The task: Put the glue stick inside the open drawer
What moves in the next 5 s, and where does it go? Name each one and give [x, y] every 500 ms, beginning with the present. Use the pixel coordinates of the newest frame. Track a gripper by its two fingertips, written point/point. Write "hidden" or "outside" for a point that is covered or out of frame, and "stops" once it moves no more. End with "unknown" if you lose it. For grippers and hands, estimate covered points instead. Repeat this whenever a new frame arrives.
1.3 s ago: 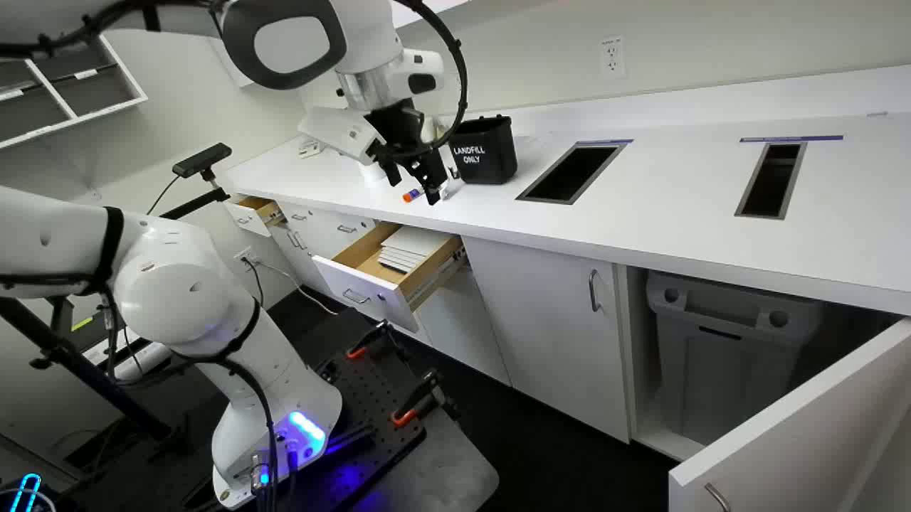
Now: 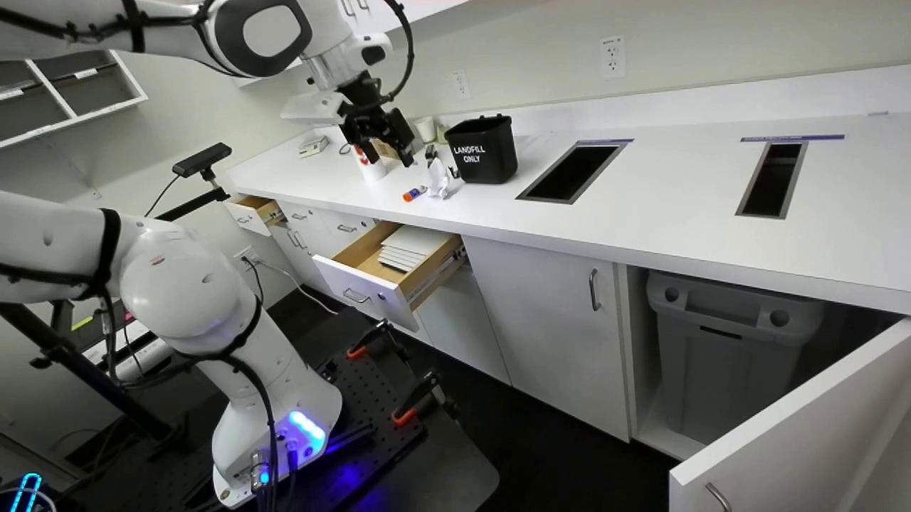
gripper: [409, 163]/[378, 161] [374, 153]/[348, 152] [373, 157]/[348, 155] [376, 154]/[353, 149] [395, 160]/[374, 155] [403, 180]/[384, 176] [412, 185]/[393, 181] [421, 187]/[403, 183] [425, 189]/[412, 187] [424, 189]/[419, 188] [407, 185]/[401, 184]

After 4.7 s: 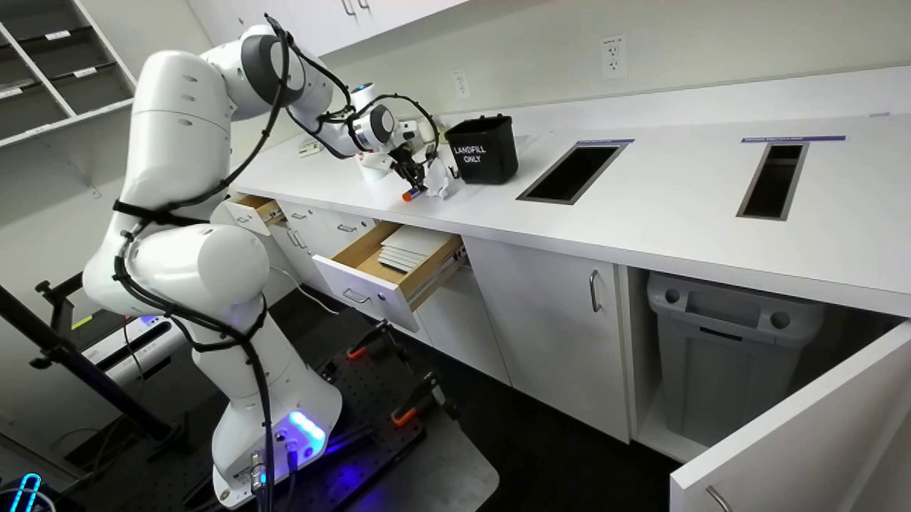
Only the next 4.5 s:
glue stick with orange cap: [414, 192] [390, 186] [366, 199] [358, 222] [371, 231] [382, 243] [391, 256] [397, 264] [393, 265] [390, 266]
gripper: [423, 189]/[417, 188] [398, 182]/[392, 182] [372, 198]/[364, 199] [366, 218]/[358, 218] [382, 222]/[375, 223] [390, 238]/[383, 238] [399, 254]/[392, 254] [408, 260]/[401, 259] [403, 256]/[386, 254] [380, 239]/[358, 240]

